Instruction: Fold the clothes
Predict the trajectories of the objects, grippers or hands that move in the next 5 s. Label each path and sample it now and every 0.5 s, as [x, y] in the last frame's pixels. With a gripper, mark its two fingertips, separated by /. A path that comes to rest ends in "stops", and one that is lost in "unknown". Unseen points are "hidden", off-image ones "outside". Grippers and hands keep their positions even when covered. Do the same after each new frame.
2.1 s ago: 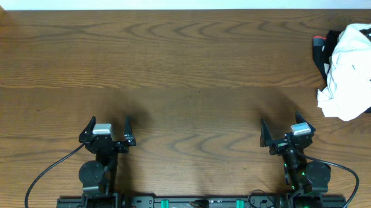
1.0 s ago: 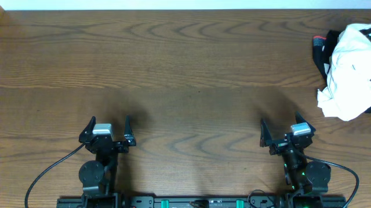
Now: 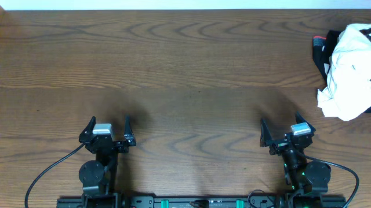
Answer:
white T-shirt with black print: [350, 72] [350, 72] [350, 72] [350, 72] [350, 72] [350, 72] [350, 72] [350, 72] [350, 72] [350, 72] [334, 70]
robot's right gripper: [262, 119]/[293, 112] [261, 119]/[291, 113] [266, 117]/[297, 105] [278, 95]/[315, 88] [284, 48]/[321, 45] [354, 37]/outside outside outside outside outside outside

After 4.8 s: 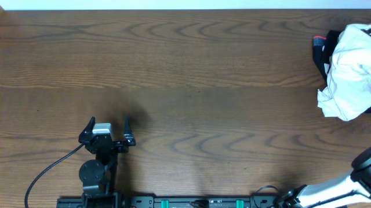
white T-shirt with black print: [350, 72] [309, 66] [228, 81] [177, 92] stops
robot's left gripper: [97, 118]/[128, 116] [97, 118]/[128, 116] [97, 118]/[128, 116] [97, 118]/[128, 116] [97, 118]/[128, 116] [111, 110]/[141, 116] [143, 118]/[167, 146] [122, 104]/[149, 115] [123, 98]/[148, 102] [140, 97]/[170, 102] [166, 93]/[194, 103]
robot's right gripper: outside [303, 23]/[303, 23] [193, 64]/[195, 64] [168, 87]/[188, 82] [257, 63]/[283, 70] [252, 70]/[275, 75] [248, 72]/[271, 77] stops

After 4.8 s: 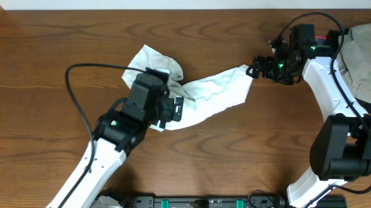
white T-shirt with black print: [180, 92] [180, 92] [180, 92] [180, 92] [180, 92] [180, 92] [180, 92] [180, 92] [197, 91] [215, 96] [227, 99]
robot's left gripper: [154, 92]/[183, 99] [173, 99]/[198, 111] [177, 98]/[199, 111] [177, 99]/[192, 108] [183, 102]/[187, 104] [185, 102]/[185, 102] [184, 102]/[185, 102] [184, 101]/[185, 102] [180, 87]/[181, 87] [149, 93]/[149, 93] [127, 96]/[127, 96]
robot's right gripper: [248, 72]/[271, 77] [249, 72]/[272, 77] [249, 72]/[272, 77] [249, 72]/[272, 77] [248, 76]/[271, 81] [241, 66]/[261, 73] [233, 67]/[252, 70] [242, 76]/[244, 76] [259, 71]/[259, 71] [280, 66]/[281, 66] [314, 66]/[315, 66]

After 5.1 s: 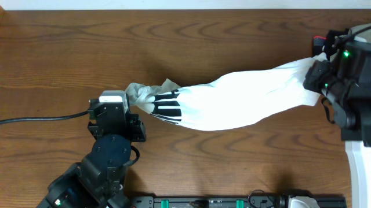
white T-shirt with black print: [229, 98] [227, 103] [187, 140] [170, 152] stops
robot's left gripper: [126, 95]/[127, 95] [108, 87]/[109, 87] [118, 70]/[120, 70] [131, 63]/[156, 63] [129, 76]/[161, 78] [133, 83]/[164, 86] [136, 84]/[166, 88] [136, 84]/[166, 88] [136, 84]/[166, 88] [158, 78]/[171, 79] [168, 83]/[179, 84]
robot's right gripper: [318, 66]/[319, 66] [333, 70]/[338, 72] [321, 48]/[326, 50] [275, 57]/[296, 63] [248, 91]/[270, 94] [233, 125]/[252, 128] [224, 146]/[243, 149] [223, 140]/[239, 143] [227, 141]/[235, 143] [229, 141]/[232, 141] [229, 141]/[232, 142]

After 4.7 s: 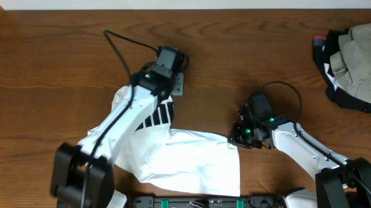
white T-shirt with black print: [169, 150] [169, 150] [169, 150] [169, 150] [171, 147] [189, 122] [205, 101] [211, 85] [209, 47] [173, 59] [159, 72]
robot's left gripper: [164, 81]/[175, 82] [168, 85]/[179, 86] [165, 87]/[176, 89] [166, 85]/[170, 85] [166, 79]/[167, 79] [145, 51]/[146, 51] [106, 67]/[107, 67] [102, 51]/[102, 51] outside [95, 43]/[132, 37] [107, 66]/[142, 61]
robot's right gripper: [229, 141]/[232, 142] [229, 142]/[233, 143] [229, 142]/[233, 143] [229, 142]/[233, 143] [231, 140]/[231, 140] [246, 108]/[246, 108] [292, 83]/[292, 83] [313, 61]/[313, 62] [306, 18]/[308, 18] [308, 43]/[311, 45] [276, 46]/[295, 55]

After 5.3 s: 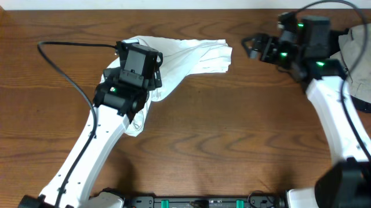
robot's left gripper: [117, 75]/[148, 70] [135, 94]/[163, 90] [143, 103]/[169, 99] [143, 103]/[170, 99] [143, 103]/[170, 99] [145, 104]/[172, 99] [143, 109]/[170, 104] [139, 113]/[166, 109] [136, 125]/[162, 120] [141, 125]/[156, 122] [149, 117]/[149, 117]
robot's right gripper: [240, 41]/[261, 47] [226, 49]/[245, 52] [220, 52]/[237, 52] [219, 52]/[231, 52] [220, 50]/[231, 50] [221, 51]/[225, 50] [223, 52]/[223, 52] [223, 53]/[223, 53] [223, 55]/[223, 55] [223, 56]/[223, 56] [235, 55]/[235, 55]

